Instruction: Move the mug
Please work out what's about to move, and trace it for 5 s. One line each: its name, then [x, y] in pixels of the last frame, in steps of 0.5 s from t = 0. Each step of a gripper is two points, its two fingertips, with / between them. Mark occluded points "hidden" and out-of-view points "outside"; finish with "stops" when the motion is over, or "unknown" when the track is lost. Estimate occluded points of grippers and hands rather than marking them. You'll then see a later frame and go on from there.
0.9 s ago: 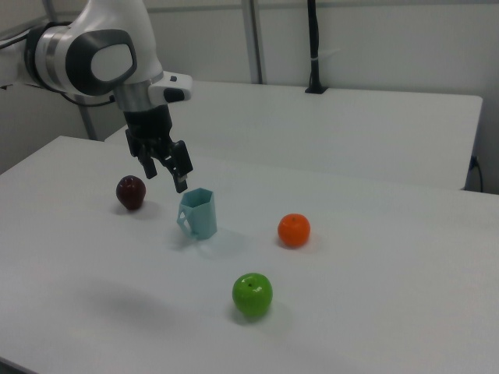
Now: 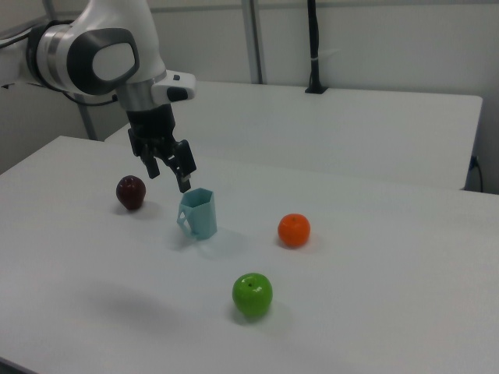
light blue mug: [197, 213] [197, 213] [197, 213] [197, 213] [197, 213] [197, 213] [198, 212] [198, 211] [195, 210] [190, 209] [179, 220]
gripper: [185, 190]/[157, 178] [188, 193]/[156, 182] [197, 197]/[165, 186] [193, 207]/[163, 198] [193, 216]/[167, 209] [191, 224]/[170, 218] [193, 227]/[176, 222] [190, 227]/[180, 224] [189, 227]/[181, 224] [186, 221]/[178, 218] [166, 231]/[158, 229]

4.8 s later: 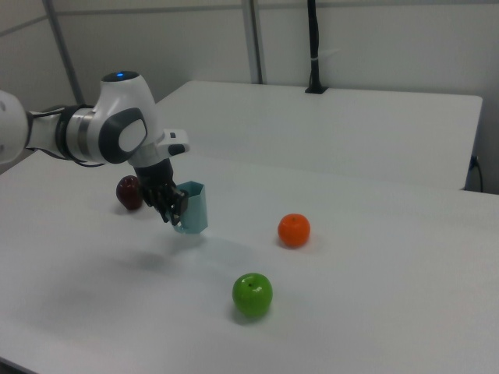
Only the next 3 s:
light blue mug: [188, 208] [171, 233] [157, 254] [154, 260] [153, 264] stops
gripper: [178, 224]/[170, 221] [154, 246]/[146, 244] [143, 270]/[135, 268] [142, 277]/[133, 274] [148, 277]/[125, 270] [153, 258]/[125, 249] [172, 212]/[143, 202]

